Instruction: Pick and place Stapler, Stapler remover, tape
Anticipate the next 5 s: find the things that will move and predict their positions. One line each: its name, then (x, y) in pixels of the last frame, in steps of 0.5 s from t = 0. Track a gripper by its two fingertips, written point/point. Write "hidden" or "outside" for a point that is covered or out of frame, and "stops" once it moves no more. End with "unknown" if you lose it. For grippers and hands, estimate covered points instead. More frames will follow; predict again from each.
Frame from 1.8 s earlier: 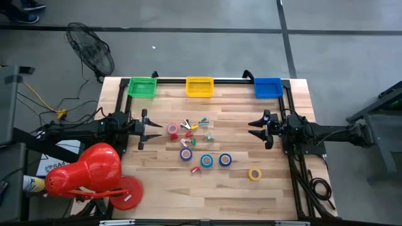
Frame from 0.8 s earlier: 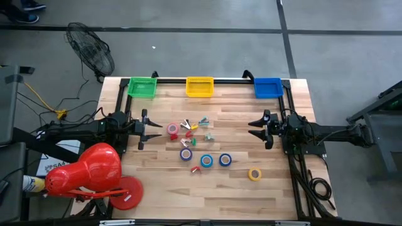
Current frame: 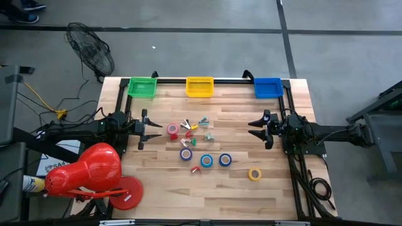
robot's right gripper: (248, 131)/(248, 125) (248, 131)/(248, 125) (248, 131)/(248, 125) (248, 130)/(248, 124) (247, 124)/(248, 118) (235, 112)/(238, 107) (221, 111)/(222, 104) (209, 119)/(208, 108) (205, 127)/(203, 116) stops

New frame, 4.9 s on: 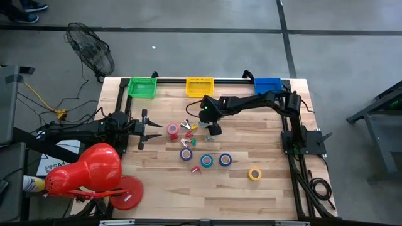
light blue stapler: (203, 123) hidden hidden hidden hidden hidden hidden hidden (256, 93) hidden hidden
robot's right gripper: (205, 128)/(203, 118) (205, 123)/(204, 118) (213, 115)/(214, 112) (243, 102)/(245, 100) (257, 93)/(259, 92) (257, 91)/(260, 91) (257, 92)/(261, 92) (256, 92)/(262, 92) (252, 90)/(261, 90) (245, 92)/(254, 88) (232, 111)/(238, 104)

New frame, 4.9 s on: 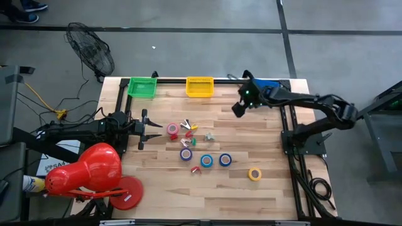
pale teal staple remover: (209, 137) (209, 137) (209, 137) (209, 137) (209, 137) (209, 137) (210, 133) (218, 119) hidden hidden hidden
robot's right gripper: (233, 107)/(241, 101) (221, 131)/(225, 121) (214, 145)/(215, 135) (209, 145)/(211, 134) (210, 142)/(211, 136) (210, 140)/(210, 137) (210, 138)/(210, 137) (226, 117)/(227, 116) (254, 100)/(255, 100) (262, 97)/(263, 96) (261, 94)/(263, 94)

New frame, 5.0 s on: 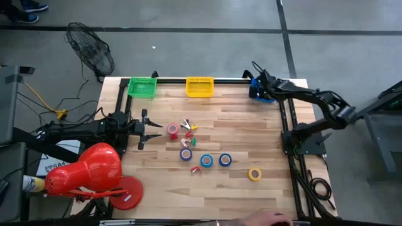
robot's right gripper: (261, 94)/(263, 94) (260, 94)/(262, 94) (254, 91)/(261, 92) (253, 88)/(261, 87) (243, 117)/(248, 112) (247, 144)/(253, 140) (258, 162)/(265, 159) (258, 172)/(267, 169) (258, 174)/(264, 172) (261, 173)/(261, 173) (247, 166)/(247, 166)

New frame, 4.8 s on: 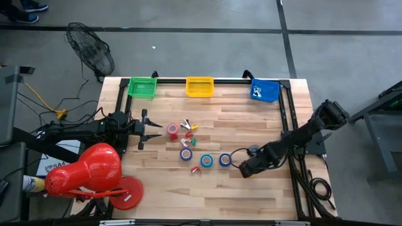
yellow tape roll: hidden (234, 157) (222, 139) (209, 127) (205, 122) (201, 117) (197, 112) (192, 109) (191, 107) (190, 107) (189, 101)
robot's left gripper: (163, 128)/(162, 135) (163, 127)/(162, 135) (161, 120)/(161, 127) (165, 117)/(166, 124) (177, 115)/(178, 123) (188, 114)/(188, 122) (189, 110)/(189, 117) (190, 108)/(190, 116) (190, 109)/(190, 116) (190, 113)/(190, 114) (190, 110)/(190, 111)
robot's right gripper: (254, 170)/(254, 170) (238, 156)/(238, 156) (227, 137)/(227, 136) (213, 125)/(213, 124) (210, 117)/(210, 116) (208, 113)/(208, 113) (198, 107)/(198, 107) (192, 106)/(193, 105) (192, 101)/(192, 100) (192, 101)/(192, 100) (201, 99)/(205, 92)

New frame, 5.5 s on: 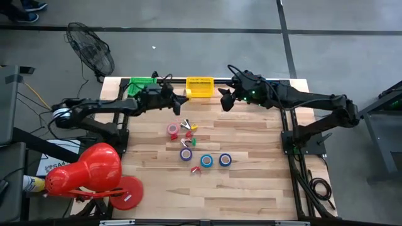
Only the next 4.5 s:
yellow tape roll: (188, 94) (193, 86) (194, 80) (191, 81) (191, 83) (190, 83) (191, 84) (195, 86) (200, 88) (202, 87)
robot's left gripper: (188, 98)/(189, 98) (192, 88)/(193, 88) (195, 81)/(195, 81) (190, 82)/(191, 81) (191, 84)/(192, 84) (190, 84)/(192, 84) (190, 85)/(192, 84) (189, 86)/(191, 86) (189, 86)/(191, 86) (194, 80)/(195, 81)
robot's right gripper: (219, 89)/(224, 84) (221, 90)/(226, 84) (223, 92)/(228, 86) (223, 91)/(228, 85) (224, 91)/(229, 85) (224, 91)/(229, 85) (224, 92)/(230, 86) (224, 92)/(230, 86) (225, 92)/(230, 86) (228, 99)/(233, 93)

